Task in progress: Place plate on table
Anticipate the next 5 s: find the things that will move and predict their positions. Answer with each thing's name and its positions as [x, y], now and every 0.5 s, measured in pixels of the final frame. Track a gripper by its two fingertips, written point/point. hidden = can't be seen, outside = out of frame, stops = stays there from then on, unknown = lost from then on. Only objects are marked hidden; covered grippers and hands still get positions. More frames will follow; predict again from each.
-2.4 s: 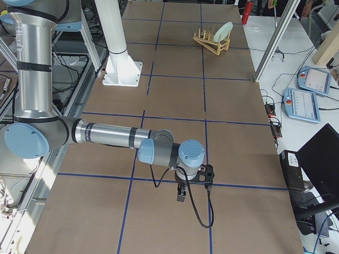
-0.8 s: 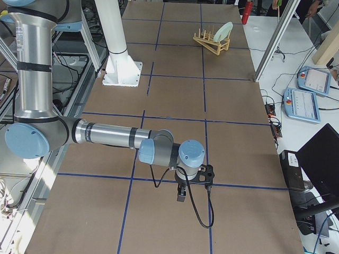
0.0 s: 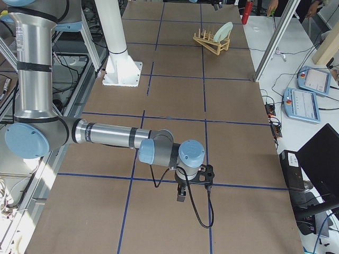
robot's left gripper: [216, 13]/[220, 11] [219, 22]/[225, 17] [221, 27]/[228, 22] [223, 29]/[227, 26] [224, 29]/[226, 27] [224, 30]/[226, 28] [225, 29]/[226, 29] [226, 28]/[226, 27] [225, 26]/[225, 26] [224, 24]/[224, 24] [226, 19]/[226, 19]

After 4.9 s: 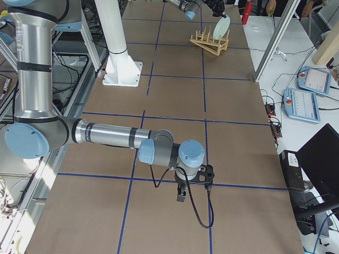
pale green plate: [221, 28] [225, 20] [225, 12] [222, 7] [217, 13] [205, 28] [194, 41] [193, 45] [192, 50] [191, 54] [189, 56]
robot's left gripper: [225, 21]/[225, 21] [229, 10]/[229, 9] outside outside [219, 11]/[219, 11] [202, 38]/[202, 38] [191, 48]/[191, 48] [188, 53]/[188, 54] [186, 59]/[186, 59] [186, 57]/[184, 62] [187, 52]/[183, 60]

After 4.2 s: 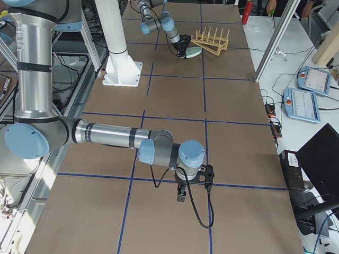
robot's left gripper: [186, 59]/[186, 60] [187, 55]/[183, 62] [188, 49]/[184, 57] [202, 29]/[200, 34] [211, 7]/[209, 13] outside/[203, 4] outside/[191, 3] outside/[189, 2] stops

